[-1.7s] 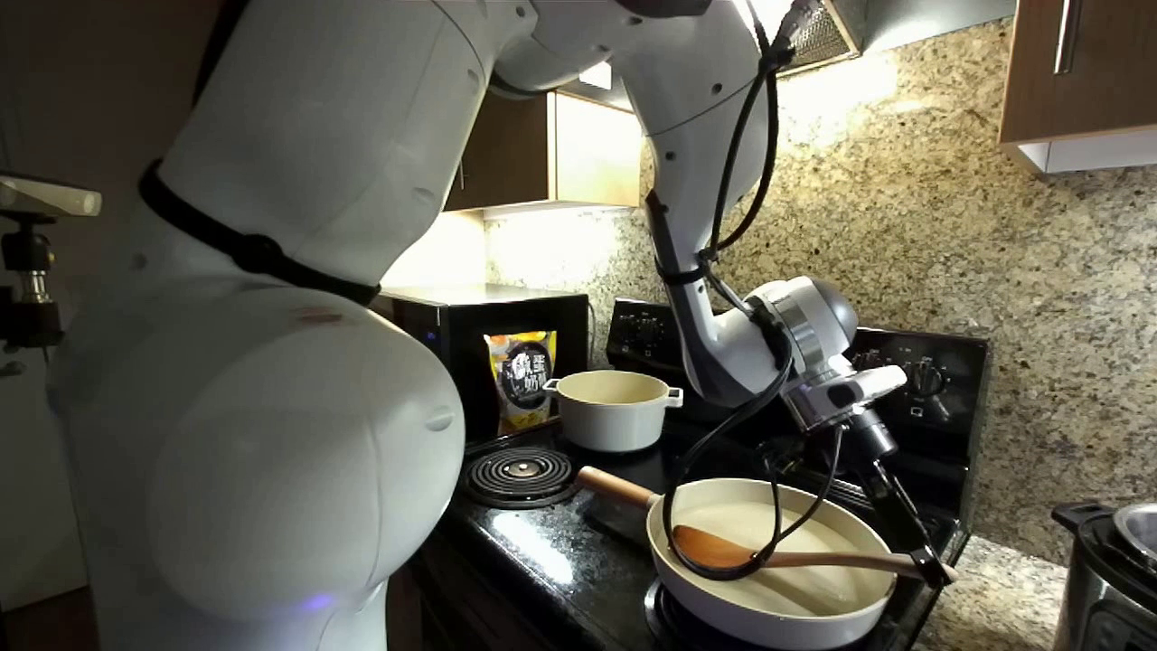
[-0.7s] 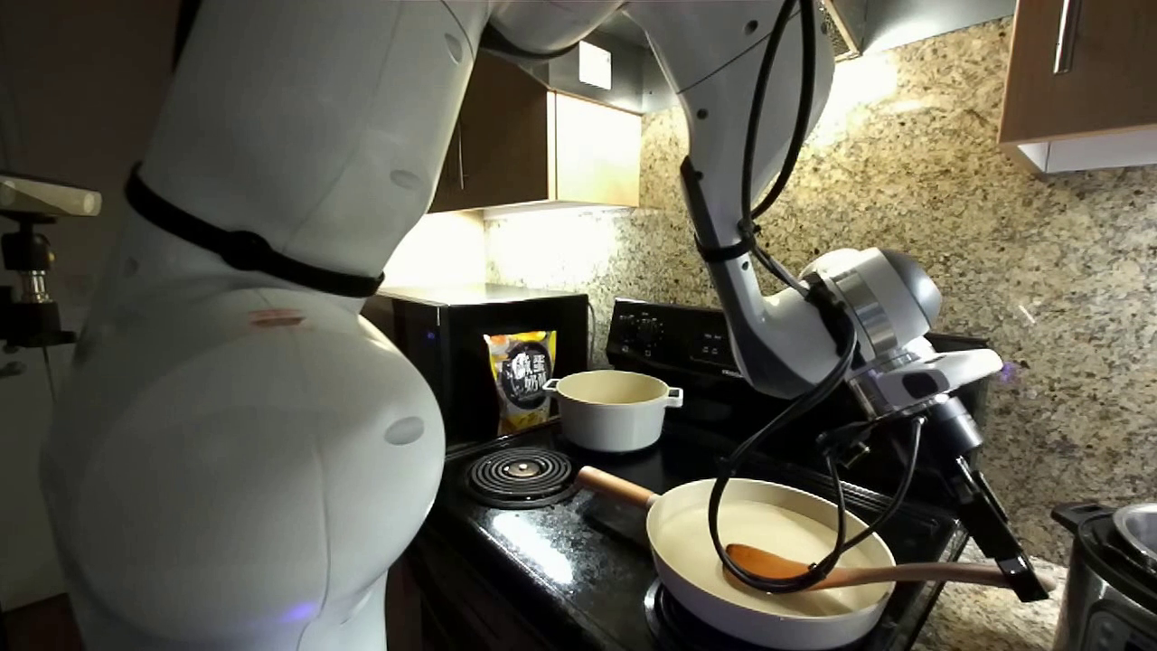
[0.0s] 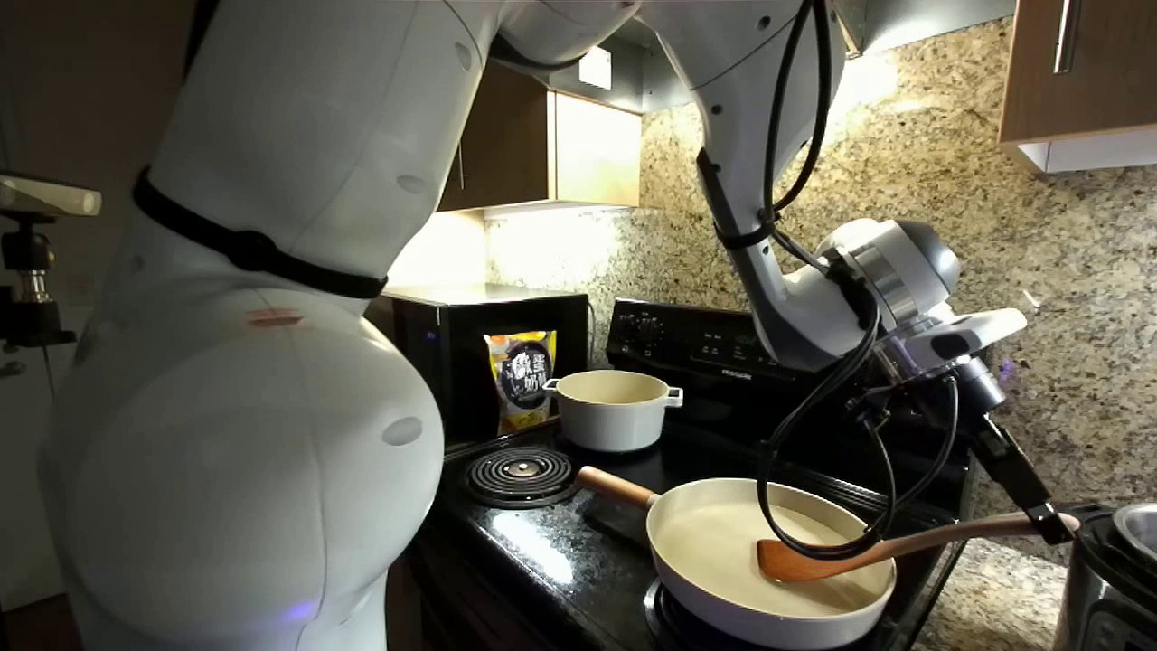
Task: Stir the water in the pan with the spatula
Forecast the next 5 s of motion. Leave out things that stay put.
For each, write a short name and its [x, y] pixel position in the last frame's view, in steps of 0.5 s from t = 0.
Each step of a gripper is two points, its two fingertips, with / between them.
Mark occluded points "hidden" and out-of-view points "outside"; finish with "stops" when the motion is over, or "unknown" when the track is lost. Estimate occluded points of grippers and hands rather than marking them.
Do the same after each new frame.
wooden spatula: [915, 548] [903, 526] [875, 520] [845, 514] [836, 530] [870, 567] [903, 576] [925, 569] [932, 548] [900, 525] [873, 513]
gripper: [1063, 541]/[1057, 533] [1043, 506]/[1035, 499] [1003, 483]/[996, 477] [959, 477]/[953, 472] [959, 516]/[953, 510] [1020, 589]/[1012, 581] [1065, 619]/[1057, 609] [1090, 600]/[1082, 590] [1088, 540]/[1081, 533] [1037, 501]/[1031, 496] [1001, 485]/[994, 480]

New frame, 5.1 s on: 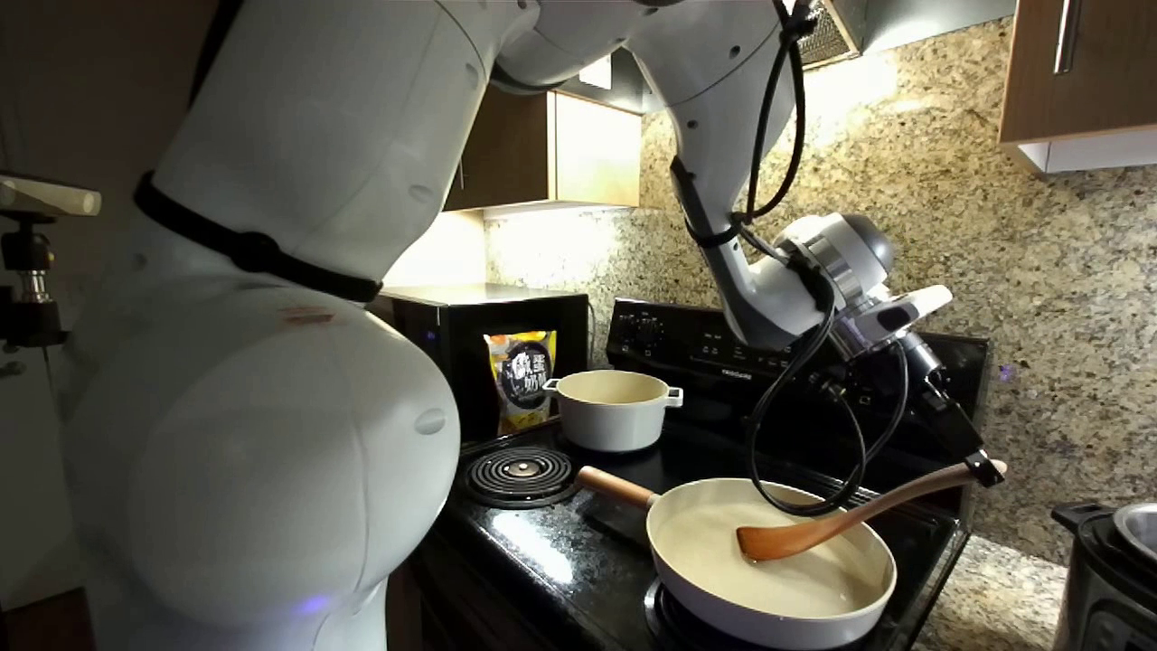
wooden spatula: [870, 512] [853, 508] [850, 523] [863, 544] [900, 561] [923, 544] [941, 529] [921, 519] [902, 510] [877, 504] [832, 508]
gripper: [997, 482]/[990, 478] [974, 471]/[966, 467] [978, 492]/[970, 488] [1002, 526]/[994, 521] [1054, 549]/[1044, 544] [1097, 538]/[1087, 532] [1088, 492]/[1078, 487] [1033, 465]/[1025, 461] [1010, 459]/[1002, 456] [1009, 456]/[1000, 454] [939, 468]/[930, 465]

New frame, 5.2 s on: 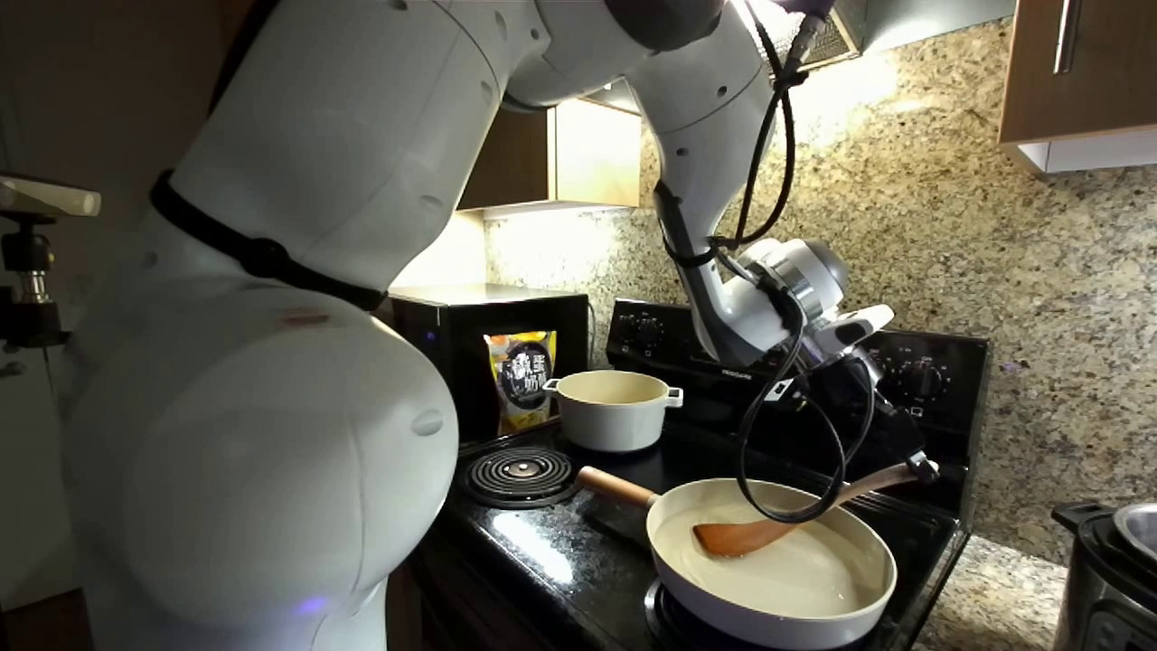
wooden spatula: [813, 510] [813, 525] [833, 547] [867, 562] [890, 561] [907, 543] [901, 521] [873, 501] [853, 497] [830, 510] [835, 532]
gripper: [932, 479]/[924, 476] [939, 500]/[930, 496] [969, 531]/[959, 526] [1018, 560]/[1007, 553] [1040, 553]/[1030, 547] [1058, 527]/[1048, 521] [1044, 492]/[1034, 488] [994, 461]/[985, 459] [971, 457]/[963, 455] [947, 476]/[938, 474] [948, 513]/[939, 511]

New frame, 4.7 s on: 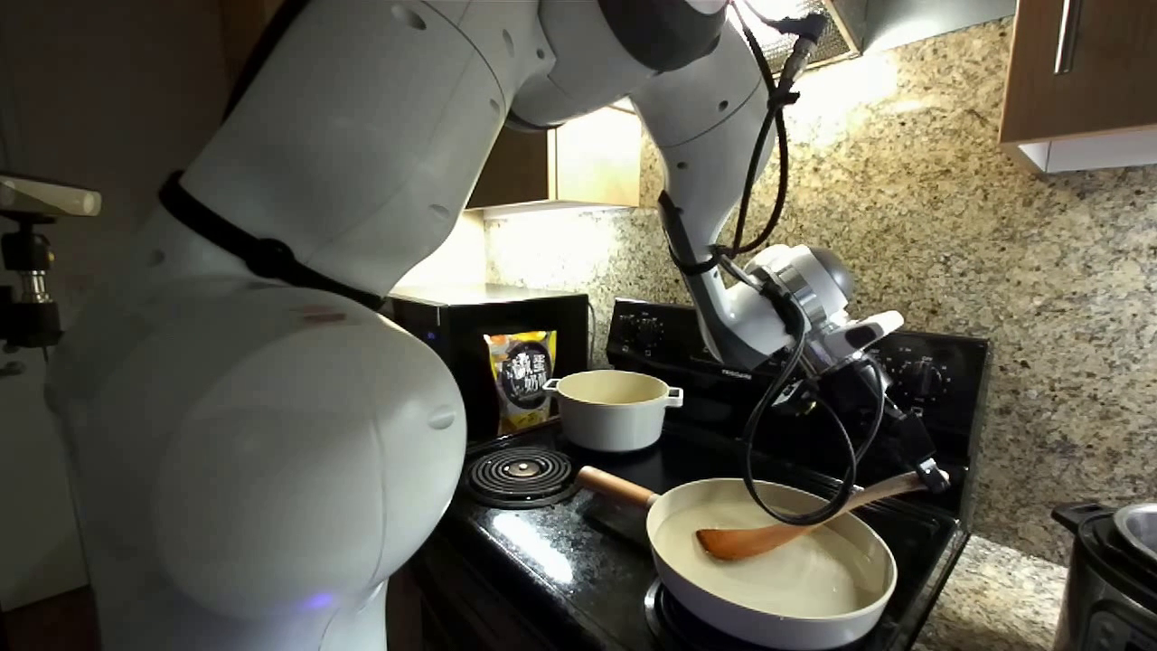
wooden spatula: [821, 515] [842, 540] [863, 566] [884, 580] [907, 572] [902, 551] [887, 525] [871, 511] [852, 518] [841, 530] [861, 558]
gripper: [942, 488]/[934, 486] [959, 528]/[949, 525] [1016, 582]/[1004, 576] [1041, 597]/[1030, 590] [1067, 579]/[1055, 572] [1073, 532]/[1062, 528] [1040, 494]/[1030, 490] [989, 473]/[981, 471] [957, 473]/[949, 471] [964, 515]/[954, 513] [990, 566]/[979, 563]

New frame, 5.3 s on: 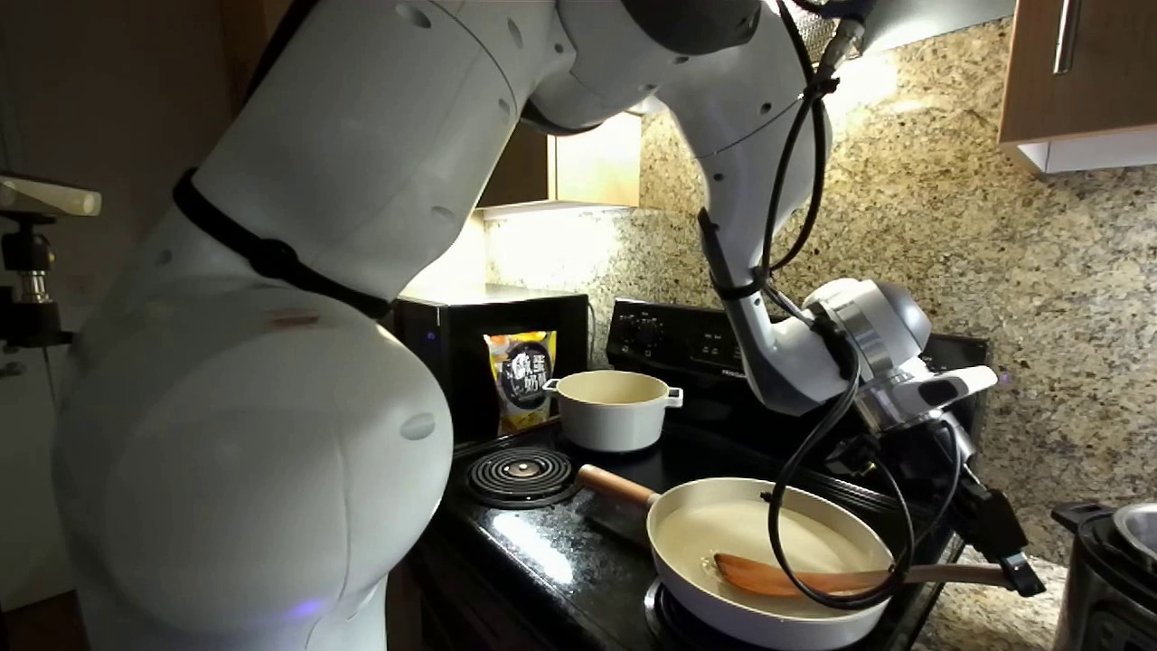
wooden spatula: [875, 577] [895, 578] [895, 562] [884, 538] [873, 513] [848, 500] [842, 509] [844, 525] [887, 553] [915, 553] [918, 532]
gripper: [1034, 592]/[1022, 587] [1068, 592]/[1056, 586] [1062, 548]/[1050, 545] [1046, 497]/[1035, 495] [1004, 476]/[995, 474] [965, 455]/[956, 454] [959, 466]/[950, 465] [971, 493]/[961, 492] [1035, 536]/[1024, 533] [1074, 536]/[1062, 533] [1064, 495]/[1053, 493]

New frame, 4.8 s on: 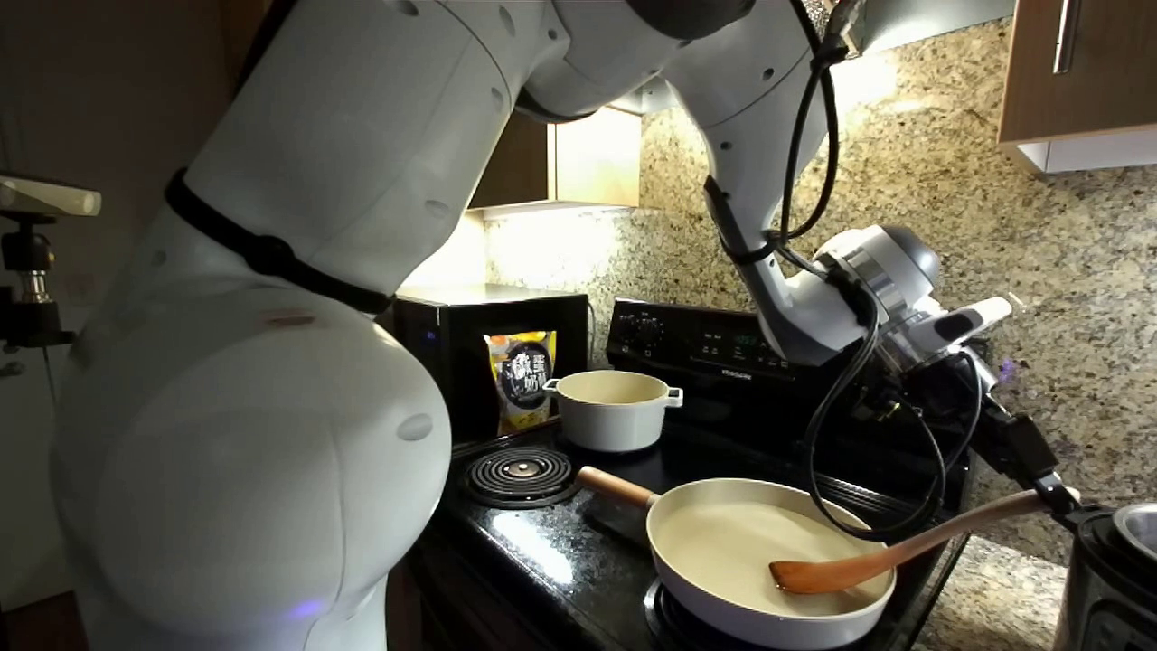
wooden spatula: [924, 542] [907, 518] [875, 505] [853, 508] [832, 512] [846, 536] [877, 567] [908, 578] [925, 560] [918, 537] [897, 514]
gripper: [1073, 511]/[1061, 509] [1046, 480]/[1035, 479] [1000, 462]/[990, 461] [949, 443]/[940, 443] [954, 473]/[945, 472] [977, 508]/[968, 507] [1034, 568]/[1023, 565] [1074, 585]/[1062, 581] [1095, 546]/[1084, 543] [1084, 518]/[1074, 517] [1032, 478]/[1024, 478]

